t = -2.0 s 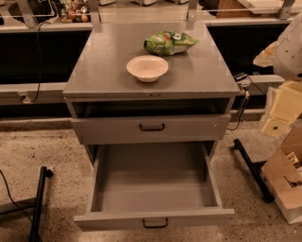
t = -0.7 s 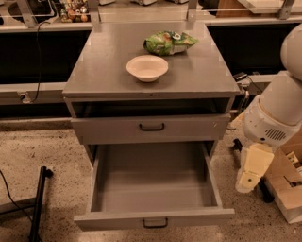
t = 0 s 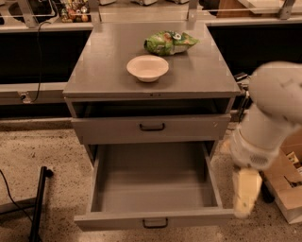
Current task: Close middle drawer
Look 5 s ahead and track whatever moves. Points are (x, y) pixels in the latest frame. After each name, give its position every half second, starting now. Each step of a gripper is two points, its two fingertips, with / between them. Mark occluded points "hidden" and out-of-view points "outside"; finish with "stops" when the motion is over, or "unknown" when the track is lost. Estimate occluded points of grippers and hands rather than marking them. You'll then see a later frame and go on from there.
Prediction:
robot gripper: (221, 148)/(239, 216) (220, 154)/(237, 220) (212, 165)/(228, 230) (207, 171)/(219, 235) (207, 177)/(215, 238) (199, 190)/(208, 240) (200, 197)/(209, 240) (201, 215)/(208, 240) (201, 233)/(202, 240) (197, 232)/(198, 237) (191, 229)/(191, 232)

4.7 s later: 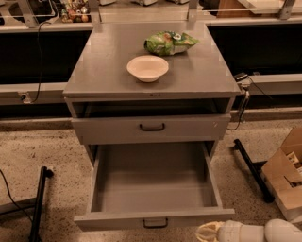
grey drawer with black handle: (153, 185) (153, 185) (153, 182) (153, 177) (153, 171) (152, 166) (152, 166) (152, 164) (152, 158) (151, 151) (151, 144)
robot gripper: (196, 232)/(197, 235) (188, 227)/(188, 230) (182, 221)/(182, 225) (176, 215)/(176, 218) (170, 205)/(170, 208) (166, 198)/(167, 201) (169, 198)/(169, 201) (179, 197)/(179, 199) (182, 188)/(183, 191) (182, 178)/(182, 181) (177, 169)/(178, 171)

